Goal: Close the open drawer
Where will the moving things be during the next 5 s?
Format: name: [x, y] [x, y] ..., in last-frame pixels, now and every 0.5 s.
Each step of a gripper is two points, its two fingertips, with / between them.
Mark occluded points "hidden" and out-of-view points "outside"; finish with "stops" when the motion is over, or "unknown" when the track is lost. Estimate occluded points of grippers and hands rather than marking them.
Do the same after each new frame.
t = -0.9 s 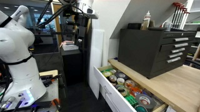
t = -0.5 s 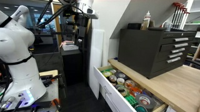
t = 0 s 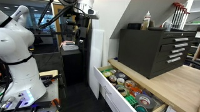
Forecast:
gripper: [81, 46]/[77, 45] [91, 52]/[83, 50] [98, 59]/[88, 57] [98, 59]/[88, 58] [99, 63]/[89, 61] [102, 65]/[92, 66] [101, 67]/[91, 68] [101, 67]/[91, 68] [101, 71]/[92, 72] [105, 74]/[96, 75] [107, 76]/[99, 78]

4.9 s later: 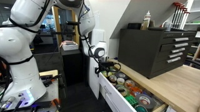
white drawer with tape rolls: [124, 91] [124, 91] [124, 91] [124, 91] [124, 91] [124, 91] [125, 91] [129, 90] [134, 89] [136, 88] [136, 88]
gripper: [107, 75]/[99, 77] [108, 78]/[100, 79] [110, 78]/[102, 80] [110, 80]/[102, 81] [110, 82]/[103, 84] [109, 82]/[106, 83] [109, 82]/[106, 83] [113, 81]/[110, 82] [120, 79]/[117, 80] [121, 79]/[119, 80] [121, 72]/[116, 74]

